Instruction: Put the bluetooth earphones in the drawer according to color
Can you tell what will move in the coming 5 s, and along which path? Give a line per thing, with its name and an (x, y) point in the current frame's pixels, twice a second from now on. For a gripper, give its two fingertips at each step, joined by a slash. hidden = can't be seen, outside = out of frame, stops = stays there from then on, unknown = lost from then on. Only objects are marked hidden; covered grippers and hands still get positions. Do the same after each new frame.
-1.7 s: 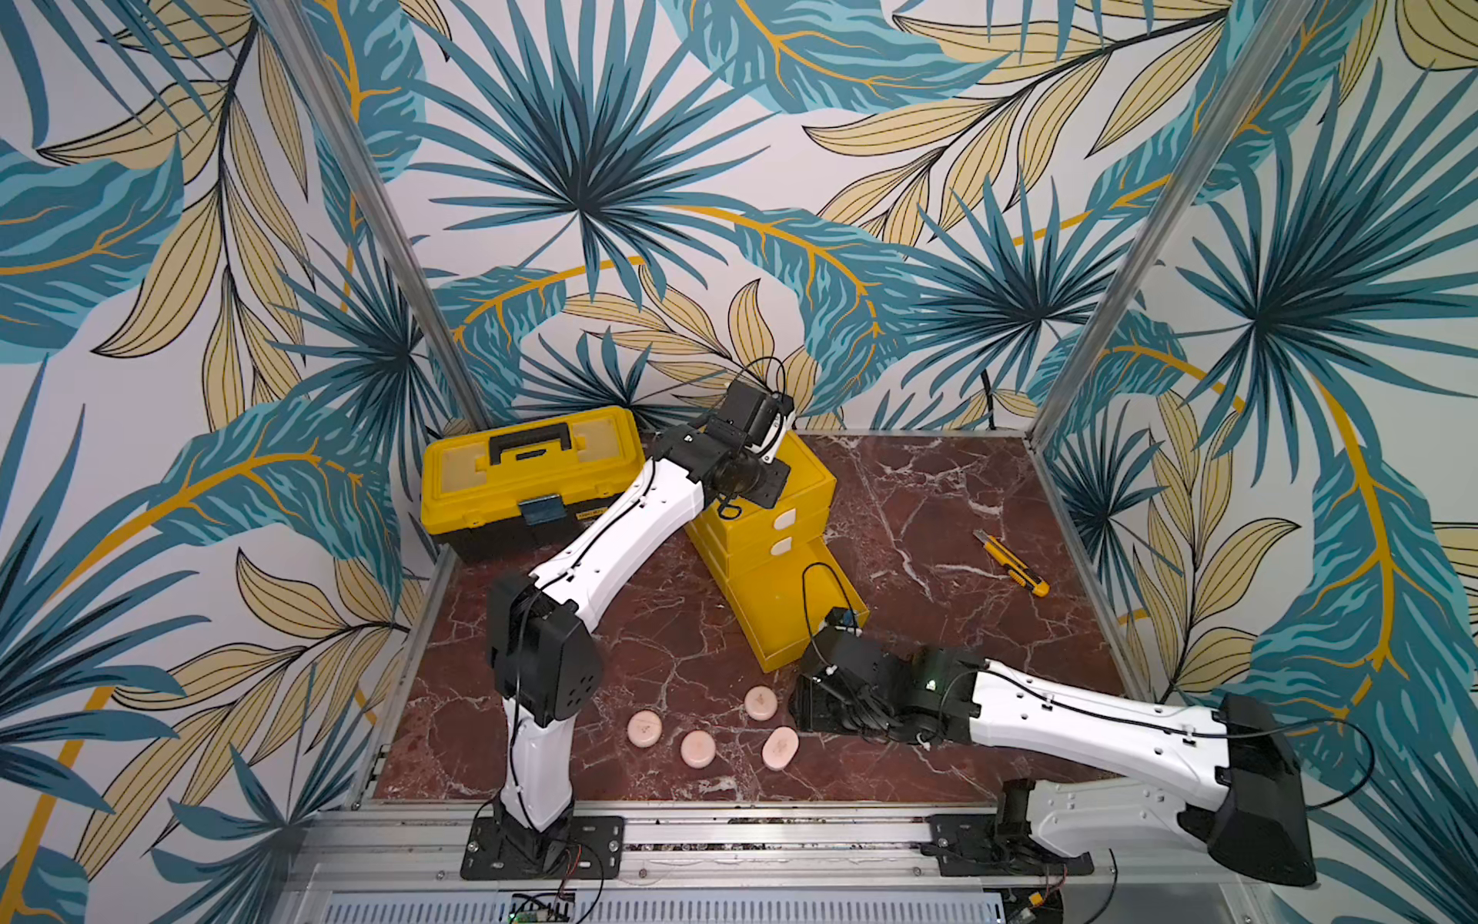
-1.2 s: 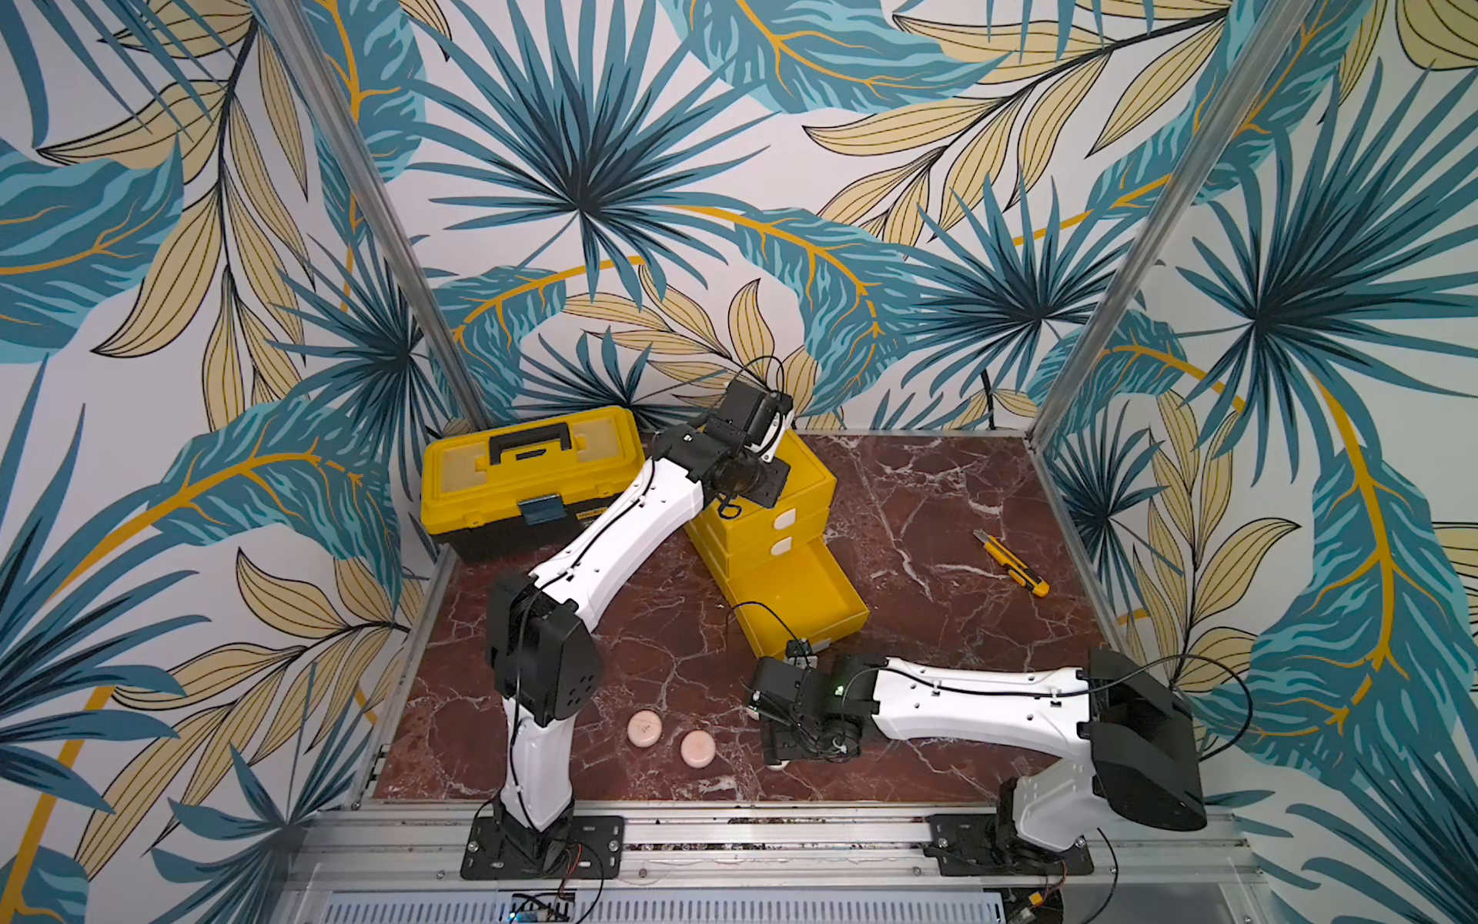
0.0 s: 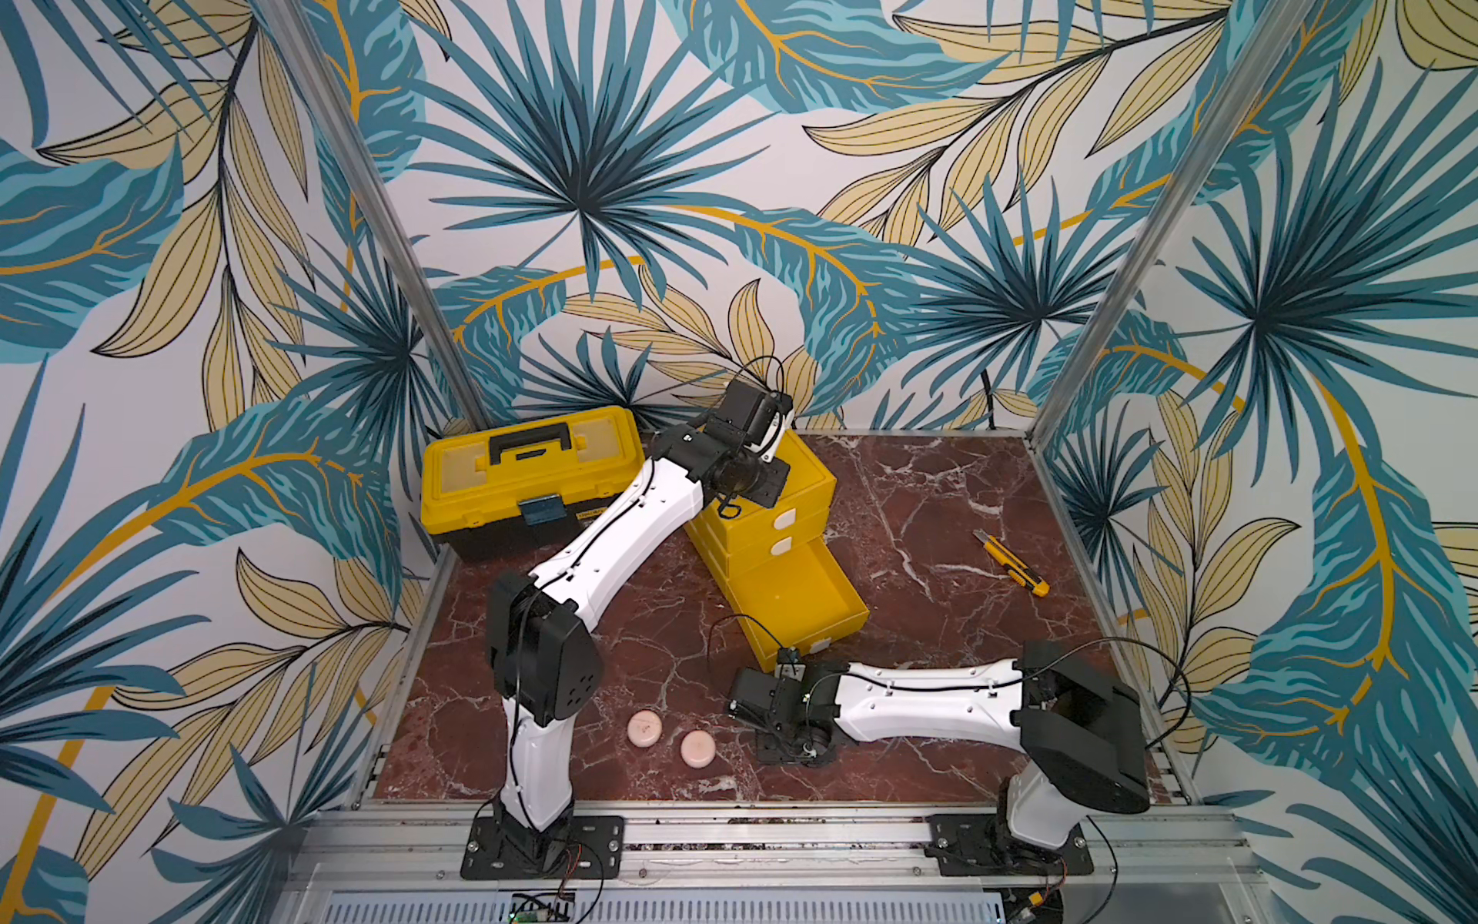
robot's left gripper: (765, 477)/(777, 482) (765, 477)/(777, 482) (751, 477)/(781, 490) (681, 437)/(735, 453) (613, 523)/(671, 531) (570, 596)/(631, 592) (568, 606)/(628, 600) (564, 614)/(624, 608) (567, 625)/(627, 619) (608, 709)/(665, 701) (619, 717)/(671, 710)
robot's right gripper: (767, 748)/(797, 748) (765, 741)/(802, 741) (785, 735)/(813, 735) (820, 643)/(848, 646) (816, 578)/(843, 582) (803, 574)/(827, 578) (802, 580)/(826, 585) (801, 580)/(826, 586) (806, 571)/(837, 579) (857, 534)/(893, 546) (864, 549)/(900, 560)

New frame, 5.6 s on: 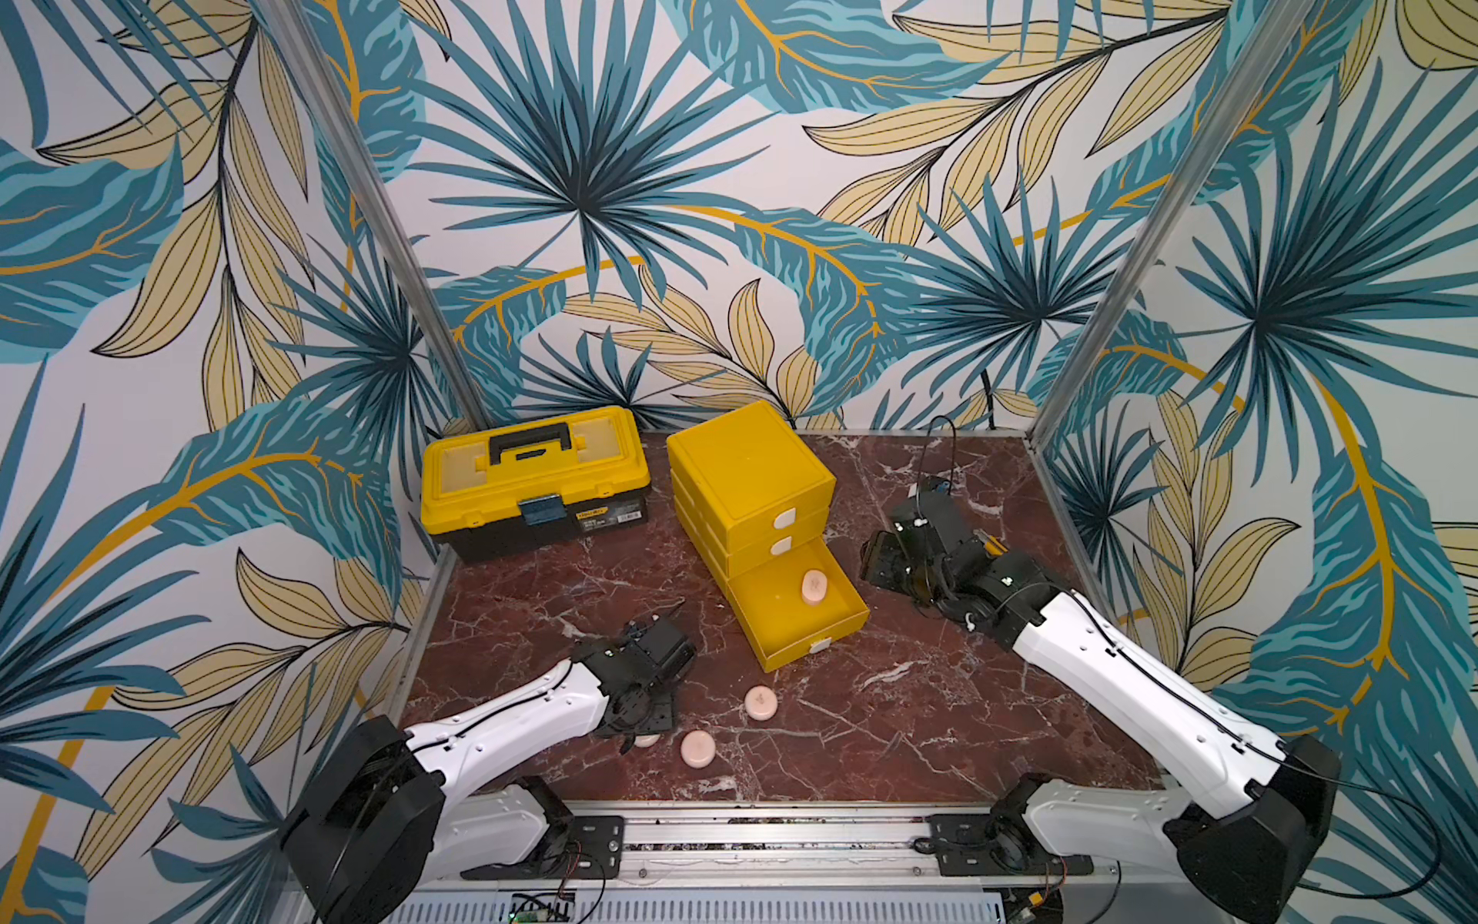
pink round earphone case: (644, 728) hidden hidden hidden hidden hidden hidden (769, 619) stops
robot's left gripper: (622, 721)/(664, 716) (621, 735)/(663, 731) (630, 727)/(663, 727) (727, 631)/(759, 640) (770, 604)/(800, 615) (754, 604)/(782, 614) (755, 609)/(784, 619) (755, 586)/(791, 598) (652, 576)/(704, 582) (546, 614)/(606, 609) (542, 618)/(602, 613)
robot's right gripper: (863, 549)/(900, 560) (863, 549)/(900, 560) (863, 549)/(900, 560) (896, 550)/(934, 563) (913, 550)/(951, 565) (915, 558)/(954, 572) (915, 558)/(955, 573) (907, 562)/(949, 576) (812, 638)/(856, 636) (741, 695)/(788, 690) (732, 703)/(781, 700)

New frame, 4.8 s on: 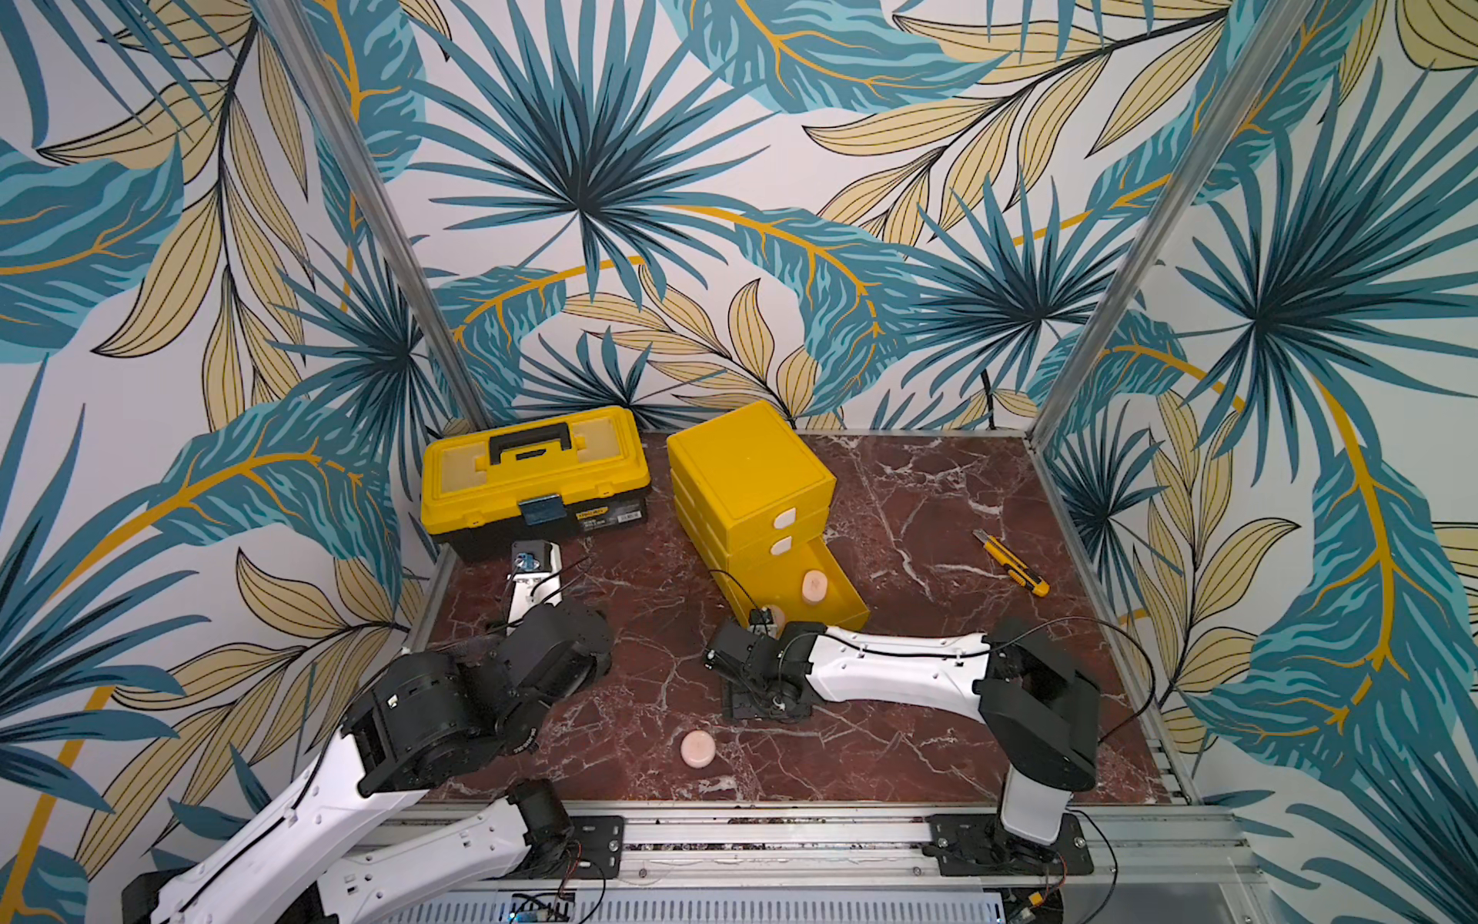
robot's left gripper: (542, 617)/(602, 613) (542, 619)/(602, 614) (544, 620)/(603, 615) (546, 621)/(606, 617) (567, 617)/(624, 614) (573, 617)/(630, 614) (572, 617)/(630, 614) (571, 617)/(629, 614) (600, 630)/(658, 634) (656, 701)/(710, 710) (677, 731)/(728, 740)
robot's right gripper: (732, 704)/(781, 701) (736, 701)/(780, 699) (742, 704)/(779, 702) (745, 704)/(777, 702) (790, 619)/(823, 621) (806, 607)/(836, 608) (796, 614)/(826, 613) (791, 614)/(825, 613) (810, 550)/(853, 553) (888, 536)/(938, 543) (894, 543)/(945, 551)

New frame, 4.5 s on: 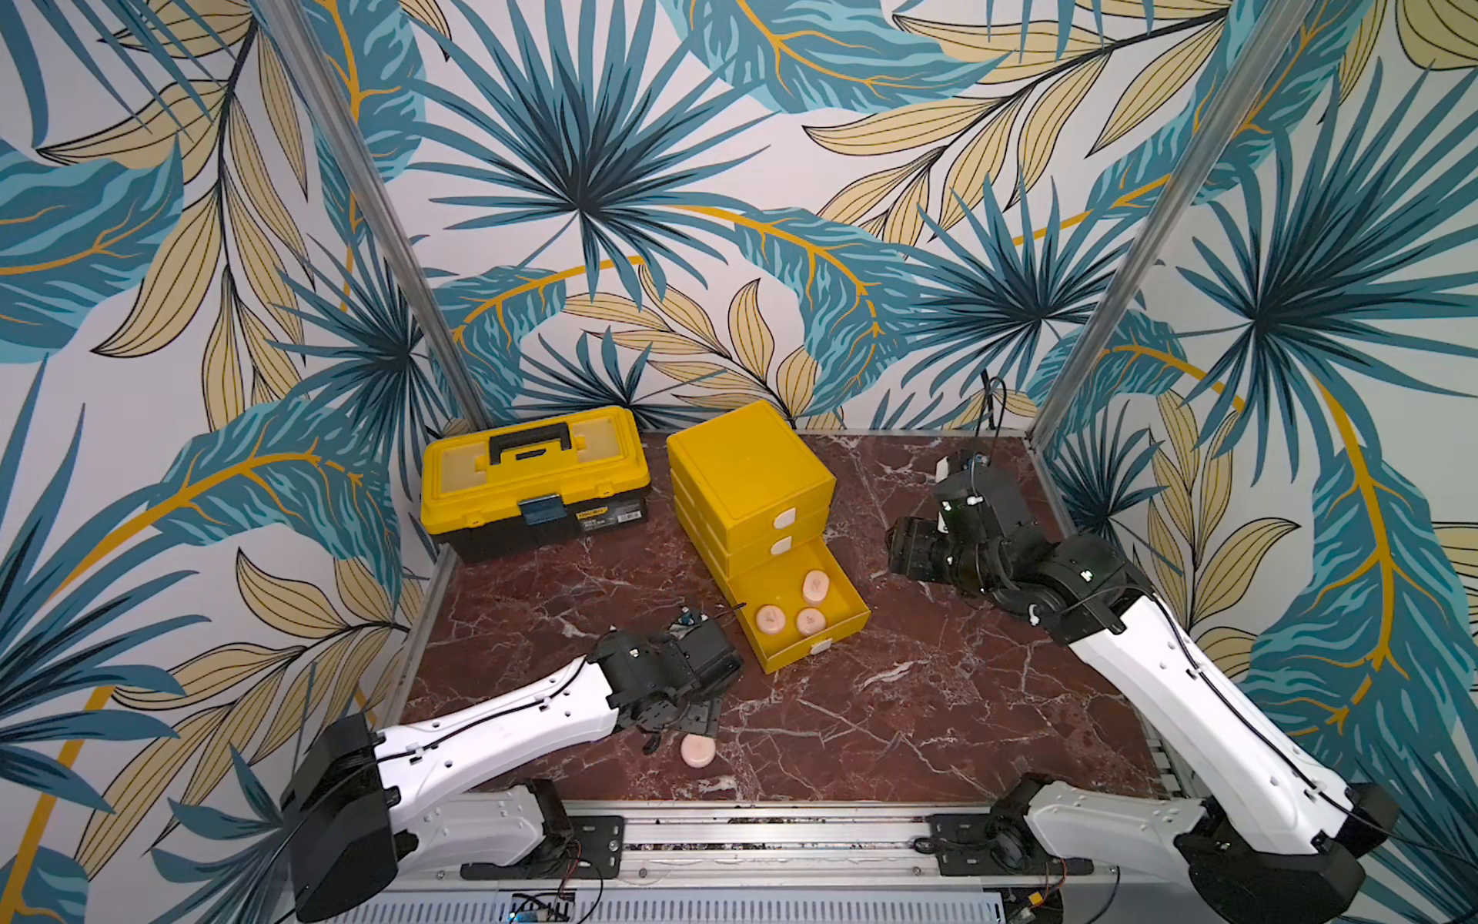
robot's left gripper: (656, 701)/(710, 710) (677, 731)/(728, 740) (672, 737)/(722, 746) (679, 744)/(718, 753) (679, 746)/(712, 754) (748, 641)/(781, 656) (767, 598)/(796, 613) stops
robot's right gripper: (888, 536)/(938, 543) (894, 543)/(945, 551) (895, 544)/(946, 551) (895, 545)/(945, 553) (895, 545)/(946, 553) (916, 545)/(967, 555) (932, 546)/(984, 557) stops

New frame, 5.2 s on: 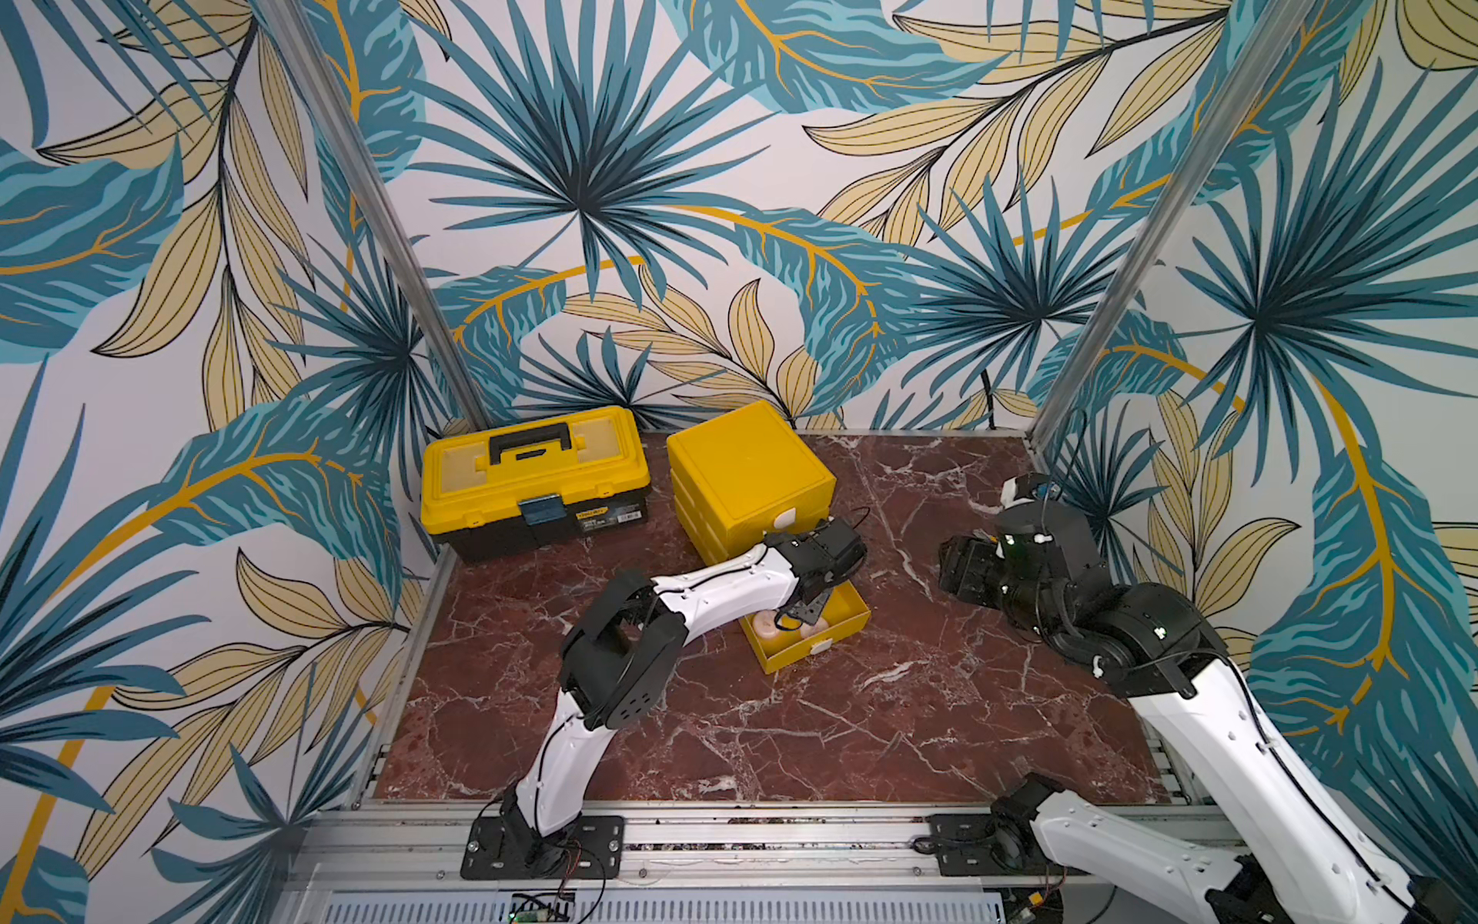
pink round earphone case: hidden (815, 587) (815, 587) (815, 587) (813, 583) (801, 563) (792, 552) hidden hidden hidden hidden
pink round earphone case: (767, 624) (767, 624) (767, 624) (767, 624) (765, 620) (755, 600) (745, 585) (740, 574) (737, 568) hidden hidden
pink round earphone case: (813, 626) (813, 626) (813, 626) (813, 626) (811, 622) (799, 602) (789, 584) (782, 571) (778, 564) hidden hidden
pink round earphone case: hidden (785, 601) (785, 601) (785, 601) (783, 596) (774, 577) (764, 566) hidden hidden hidden hidden
yellow plastic drawer: (799, 605) (799, 605) (799, 605) (799, 605) (796, 601) (783, 581) (772, 566) (766, 554) (759, 543) (751, 533) (748, 529)
robot's left gripper: (774, 584)/(806, 601) (792, 475)/(808, 482) (762, 458)/(763, 459) (756, 459)/(757, 460) stops
robot's right gripper: (942, 548)/(995, 560) (932, 563)/(969, 571) (873, 647)/(874, 648) (830, 673)/(831, 674) (814, 650)/(816, 651) (802, 618)/(804, 619) (787, 600)/(789, 601) (780, 591)/(781, 592) (771, 586)/(772, 587) (775, 565)/(776, 566) (775, 569)/(776, 570)

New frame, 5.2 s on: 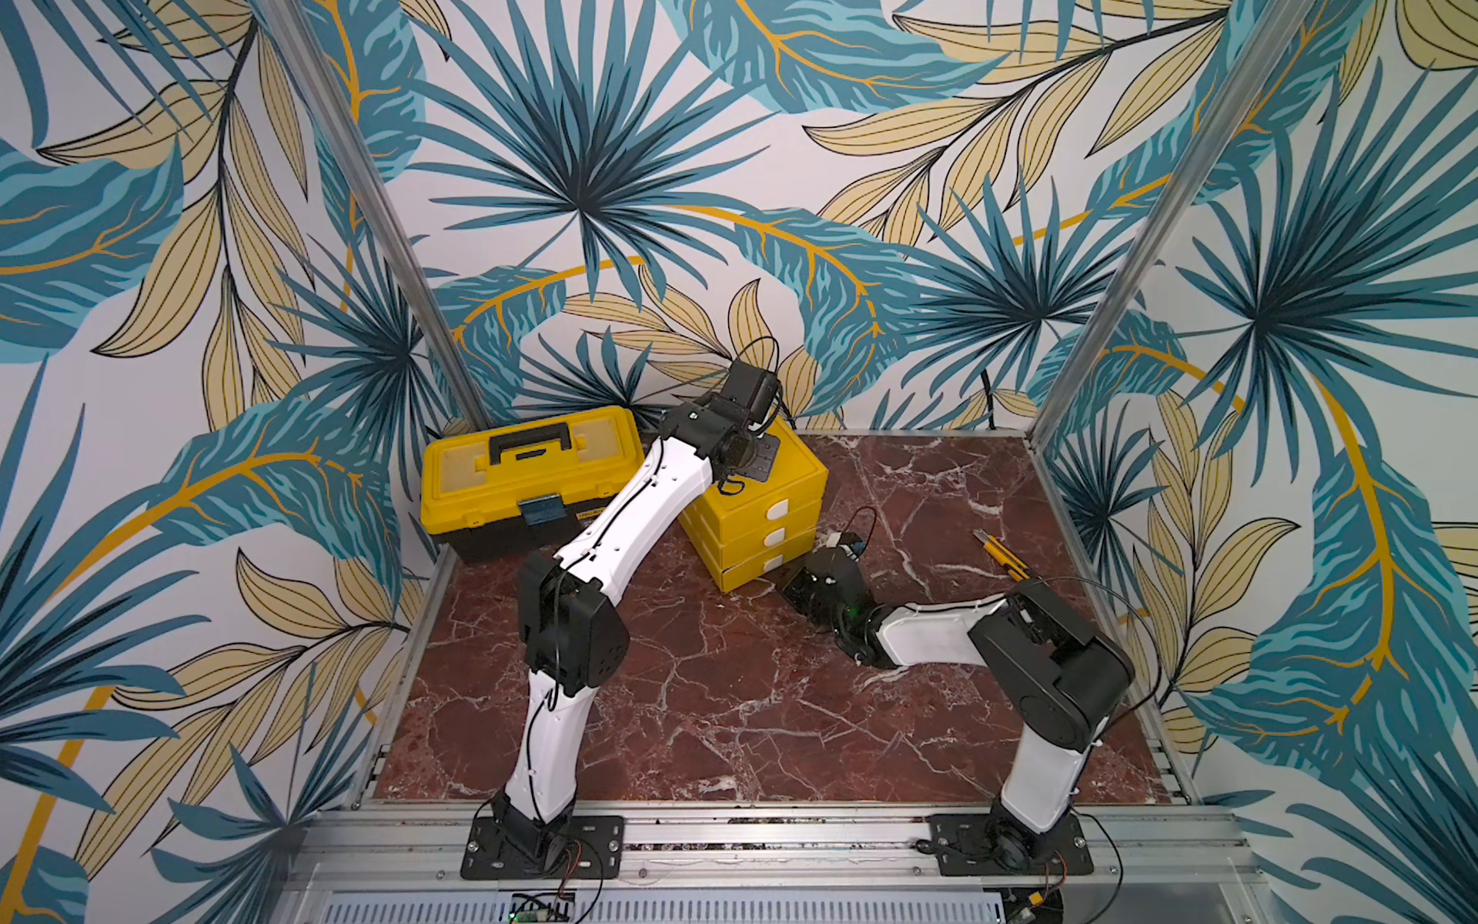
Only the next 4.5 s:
robot's left gripper: (750, 458)/(751, 459) (739, 462)/(766, 472) (554, 475)/(616, 477) (492, 572)/(563, 552) (493, 606)/(560, 579) (508, 587)/(572, 567) (509, 575)/(571, 555) (536, 562)/(594, 554) (548, 558)/(606, 554) (548, 558)/(606, 554)
robot's right gripper: (781, 572)/(782, 573) (845, 554)/(849, 556) (950, 550)/(984, 559) (987, 564)/(1045, 579) (968, 569)/(1027, 584) (954, 554)/(1010, 568) (941, 549)/(996, 559) stops

